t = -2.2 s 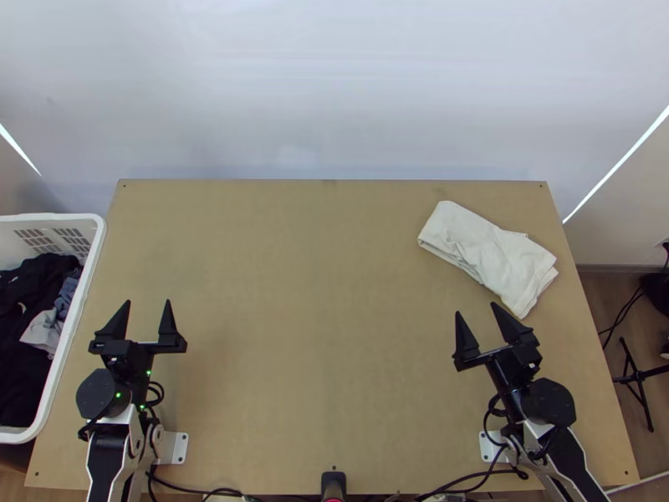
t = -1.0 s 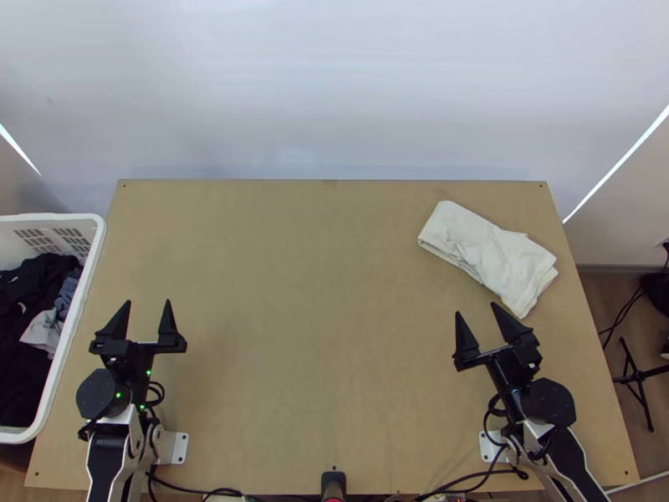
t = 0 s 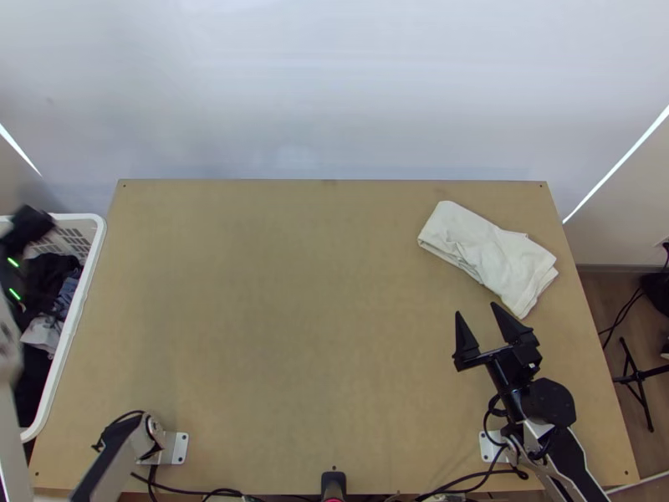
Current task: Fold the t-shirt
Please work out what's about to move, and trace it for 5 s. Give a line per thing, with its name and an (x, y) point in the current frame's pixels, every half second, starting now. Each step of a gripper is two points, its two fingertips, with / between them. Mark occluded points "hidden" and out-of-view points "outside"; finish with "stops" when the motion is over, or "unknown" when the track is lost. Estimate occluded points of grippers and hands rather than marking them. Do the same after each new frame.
grey t-shirt: (41, 330) (41, 330) (41, 330) (41, 331) (39, 327) (31, 306) (31, 284) (66, 261) (109, 271) (181, 269) (248, 273)
robot's left gripper: outside/(31, 206) outside (10, 339)/(35, 310) (39, 352)/(60, 326) (2, 316)/(2, 316) outside outside (52, 143)/(52, 143) (229, 204)/(229, 204) (341, 233)/(341, 233) (406, 228)/(434, 241)

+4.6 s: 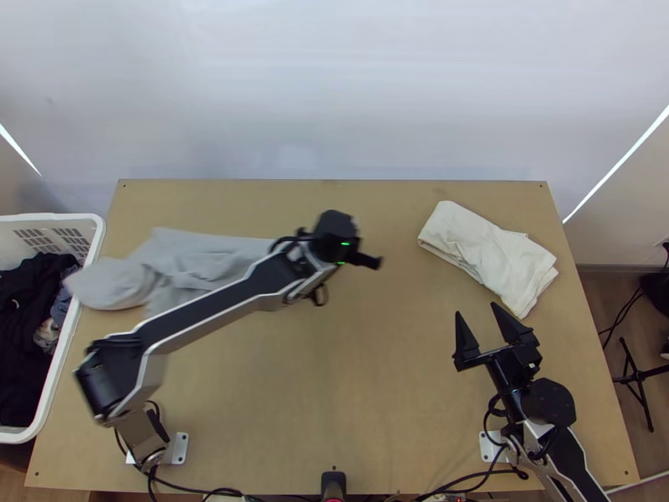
grey t-shirt: (197, 269) (261, 274) stops
robot's left gripper: (362, 232)/(362, 232) (402, 218)/(439, 234) (255, 161)/(296, 161) (149, 205)/(190, 198) (119, 243)/(159, 231) (114, 252)/(154, 238) (117, 252)/(157, 240) (127, 267)/(165, 255) (134, 269)/(170, 258) stops
robot's right gripper: (453, 313)/(491, 302) (453, 312)/(491, 302) (453, 312)/(491, 302) (453, 313)/(491, 303) (451, 314)/(485, 305) (431, 301)/(467, 292) (380, 251)/(419, 254) (343, 262)/(379, 272) (342, 259)/(366, 267) (342, 266)/(363, 273) (345, 265)/(362, 272)

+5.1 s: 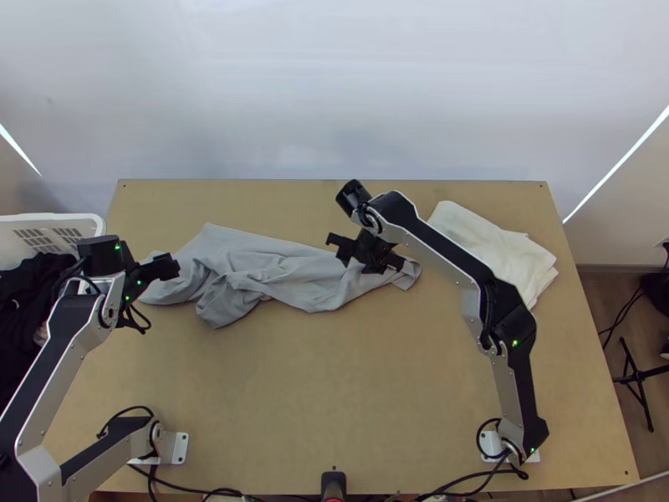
grey t-shirt: (261, 274) (261, 274) (267, 277) (281, 285) (284, 287) (284, 288) (278, 245) (272, 223) (290, 280) (300, 305) (301, 310)
robot's left gripper: (133, 271)/(169, 260) (133, 266)/(169, 255) (140, 254)/(176, 244) (156, 236)/(192, 229) (185, 256)/(220, 259) (199, 264)/(221, 268) (201, 184)/(201, 184) (172, 152)/(172, 152) (188, 250)/(188, 250) (214, 353)/(240, 369) (213, 288)/(242, 285)
robot's right gripper: (346, 266)/(363, 273) (367, 276)/(368, 276) (430, 289)/(430, 289) (432, 254)/(432, 254) (435, 267)/(435, 267) (433, 263)/(433, 263) (430, 250)/(430, 250) (430, 249)/(430, 249) (436, 258)/(436, 258) (437, 254)/(437, 254) (438, 252)/(438, 252)

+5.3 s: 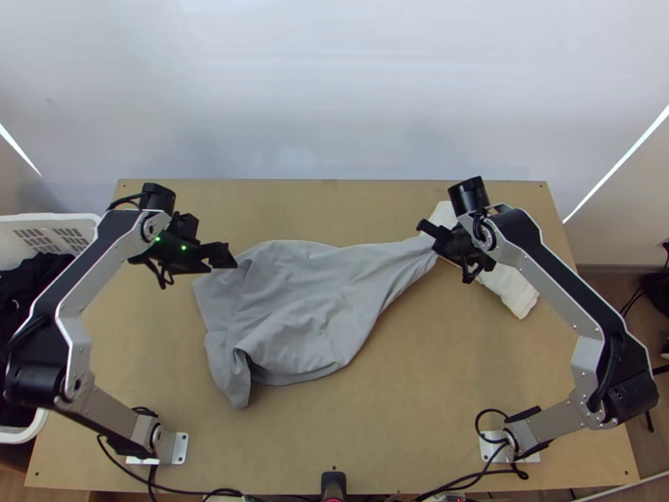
grey t-shirt: (301, 310) (301, 310) (301, 310) (301, 310) (294, 279) (294, 254) (298, 260) (301, 275) stops
robot's left gripper: (209, 272)/(237, 268) (224, 268)/(237, 269) (226, 249)/(234, 249) (230, 265)/(254, 269) (231, 231)/(231, 231) (186, 154)/(186, 154) (227, 301)/(229, 301) (228, 297)/(254, 306) (192, 280)/(218, 272) (189, 279)/(214, 269) (194, 281)/(217, 271)

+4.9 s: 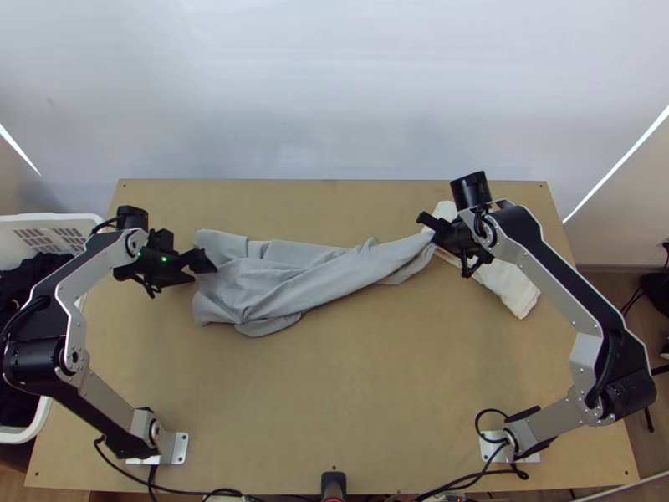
grey t-shirt: (301, 275) (301, 275) (302, 271) (307, 269) (309, 269) (309, 269) (311, 242) (313, 198) (306, 151) (304, 130) (336, 224)
robot's left gripper: (193, 280)/(217, 271) (198, 275)/(213, 269) (181, 229)/(181, 229) (186, 279)/(202, 272) (202, 288)/(222, 282) (206, 280)/(223, 274) (209, 264)/(209, 264) (157, 160)/(157, 160) (70, 60)/(70, 60) outside outside
robot's right gripper: (436, 242)/(437, 242) (436, 244)/(436, 244) (442, 216)/(443, 216) (449, 204)/(449, 204) (443, 209)/(443, 209) (442, 215)/(443, 215) (443, 211)/(443, 211) (459, 130)/(459, 130) (508, 29)/(508, 29) (644, 50)/(644, 50) outside

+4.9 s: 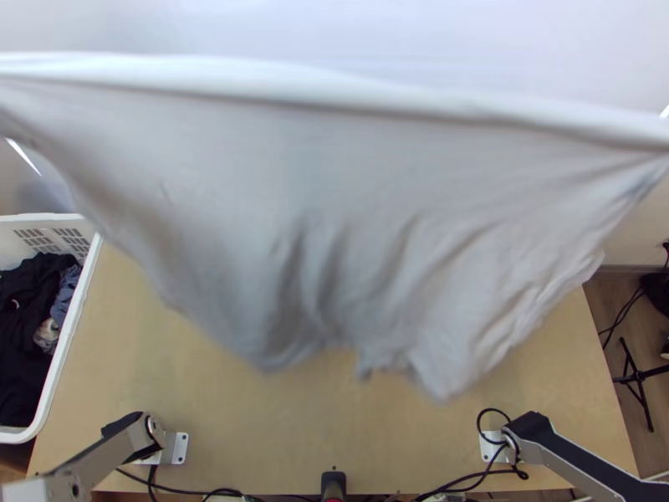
grey t-shirt: (340, 204) (319, 302) (314, 314) (342, 234) (371, 154) (337, 239) (317, 317) (320, 344) (314, 330) (305, 317) (299, 306)
robot's left gripper: outside (33, 202)/(33, 202) (124, 212)/(124, 212) (118, 77)/(118, 77) outside outside (126, 220)/(126, 220) (178, 233)/(178, 233) (183, 214)/(183, 214) (175, 210)/(175, 210) (176, 206)/(176, 206)
robot's right gripper: outside (568, 234)/(568, 234) (465, 200)/(465, 200) (479, 66)/(479, 66) (627, 45)/(627, 45) outside (486, 215)/(486, 215) (463, 234)/(463, 234) (435, 217)/(435, 217) (419, 202)/(419, 202) (414, 195)/(414, 195)

